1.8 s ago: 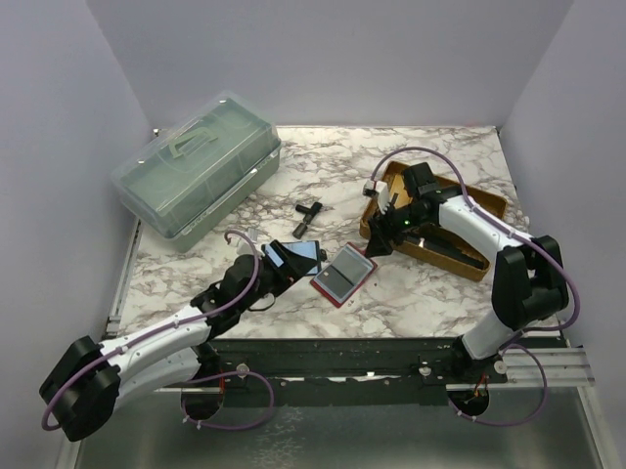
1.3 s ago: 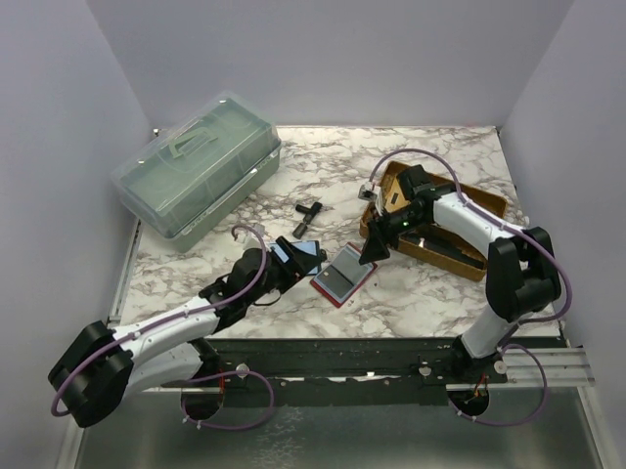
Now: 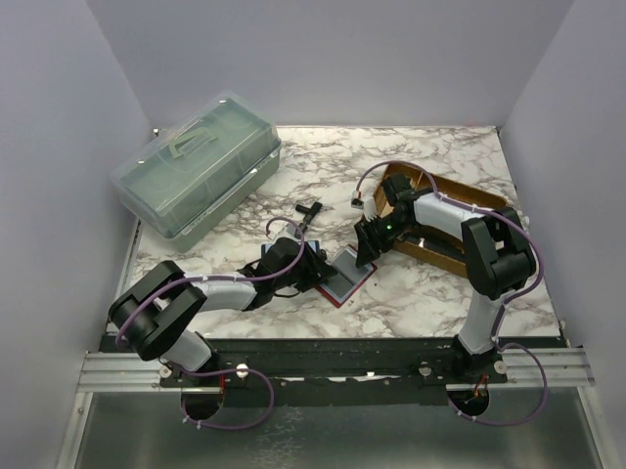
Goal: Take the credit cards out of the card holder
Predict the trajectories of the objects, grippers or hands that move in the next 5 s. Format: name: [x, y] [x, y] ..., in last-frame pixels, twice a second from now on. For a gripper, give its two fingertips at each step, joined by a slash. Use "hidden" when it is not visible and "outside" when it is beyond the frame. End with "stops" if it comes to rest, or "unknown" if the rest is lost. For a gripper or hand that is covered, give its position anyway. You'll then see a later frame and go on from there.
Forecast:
robot's left gripper: [328, 278]/[336, 272] [331, 278]/[335, 275] [331, 278]/[335, 275] [314, 263]/[320, 257] [318, 260]/[325, 252] [329, 267]/[338, 255] [332, 268]/[343, 254] [333, 270]/[341, 257] [333, 269]/[334, 267] [328, 273]/[328, 273] [334, 262]/[334, 262]
robot's right gripper: [357, 265]/[365, 260] [354, 269]/[360, 265] [350, 269]/[351, 268] [352, 260]/[352, 260] [352, 260]/[352, 260] [353, 266]/[353, 266] [349, 270]/[350, 270] [343, 276]/[344, 274] [342, 279]/[343, 276] [343, 274]/[344, 271] [346, 275]/[347, 272]

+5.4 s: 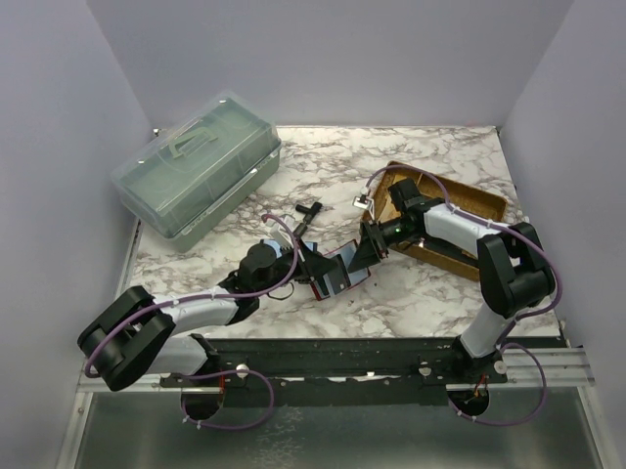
black credit card: [336, 274] [341, 273] [345, 273] [352, 269] [358, 261] [377, 237] [423, 220] [440, 221] [436, 236] [437, 243] [437, 243]
robot's left gripper: [337, 263]/[337, 263] [343, 260]/[343, 260] [342, 260]/[342, 260] [334, 266]/[335, 266] [327, 274]/[327, 274] [322, 273]/[323, 273] [275, 258]/[290, 250] [267, 273]/[282, 260] [271, 275]/[287, 262] [282, 279]/[299, 265] [295, 287]/[312, 271]
robot's right gripper: [348, 269]/[350, 267] [347, 265]/[346, 265] [349, 263]/[348, 264] [357, 257]/[357, 257] [361, 256]/[361, 256] [383, 230]/[383, 230] [443, 203]/[443, 203] [445, 216]/[445, 216] [440, 234]/[440, 234] [439, 220]/[442, 215] [393, 249]/[392, 242]

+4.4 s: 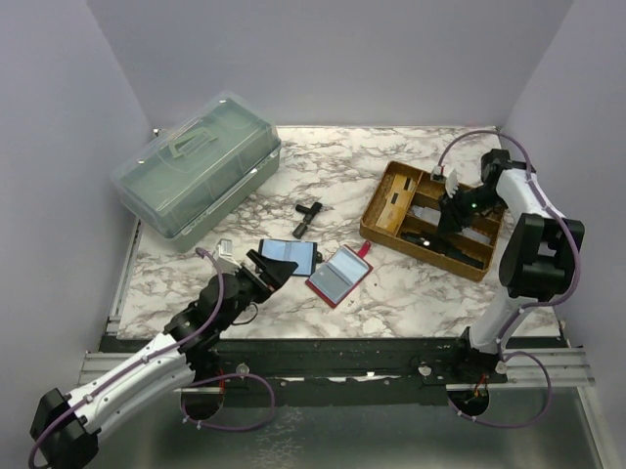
robot's left gripper: [280, 277]/[296, 264] [291, 286]/[309, 270] [309, 283]/[323, 269] [321, 281]/[331, 271] [319, 284]/[329, 273] [320, 284]/[331, 273] [324, 280]/[333, 272] [338, 262]/[347, 254] [353, 249]/[363, 241] [335, 233]/[350, 225] [307, 272]/[317, 260]
robot's right gripper: [437, 232]/[440, 228] [406, 233]/[407, 227] [367, 273]/[366, 266] [356, 271]/[357, 270] [355, 271]/[356, 270] [355, 271]/[356, 270] [355, 272]/[356, 271] [354, 262]/[355, 260] [363, 258]/[364, 255] [356, 270]/[356, 267] [346, 271]/[348, 269]

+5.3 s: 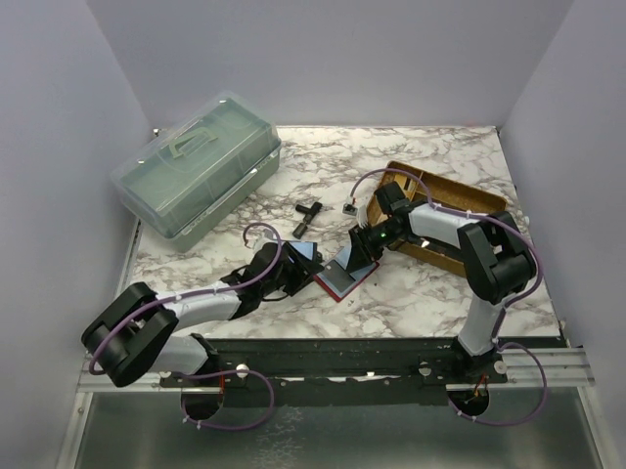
robot's left gripper: [312, 277]/[322, 266] [327, 274]/[335, 265] [327, 276]/[335, 267] [328, 275]/[336, 267] [326, 278]/[335, 270] [329, 275]/[336, 268] [330, 273]/[336, 267] [331, 272]/[337, 266] [331, 274]/[339, 267] stops

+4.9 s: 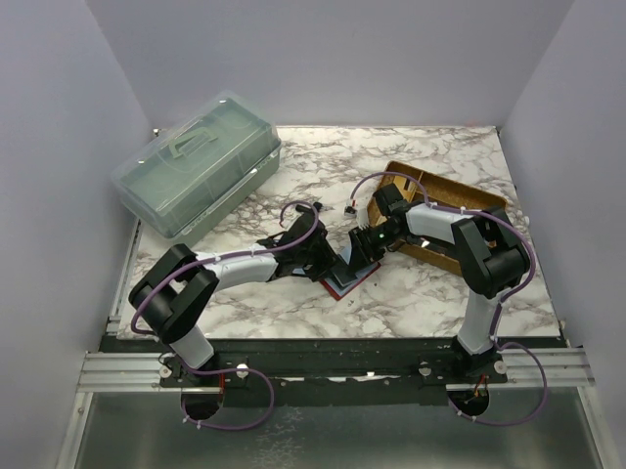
red card holder: [346, 270] [347, 269] [350, 265] [353, 262] stops
dark grey credit card: [340, 271] [341, 268] [341, 266] [342, 264] [345, 260] [349, 257] stops
robot's left gripper: [335, 272]/[344, 265] [338, 264]/[338, 264] [336, 266]/[336, 266] [339, 260]/[339, 260] [342, 258]/[342, 258] [347, 253]/[347, 253] [345, 252]/[346, 252] [345, 256]/[346, 256] [345, 260]/[345, 260] [342, 261]/[342, 261] [347, 259]/[347, 259]
robot's right gripper: [348, 273]/[351, 271] [348, 272]/[352, 270] [350, 261]/[352, 260] [353, 257]/[354, 258] [354, 256]/[354, 258] [356, 251]/[356, 252] [358, 251]/[358, 251] stops

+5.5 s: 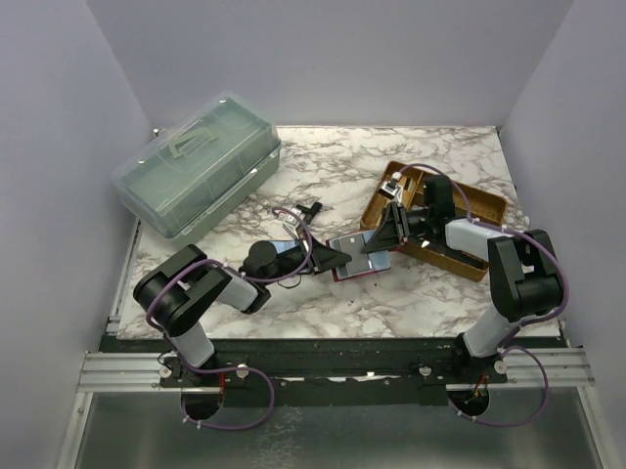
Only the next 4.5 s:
robot's left gripper: [351, 257]/[351, 257] [355, 251]/[355, 251] [354, 258]/[355, 257] [347, 260]/[348, 259] [346, 257]/[346, 257] [338, 258]/[338, 258] [339, 256]/[340, 256] [344, 250]/[345, 248] [339, 253]/[341, 251] [343, 247]/[344, 246]

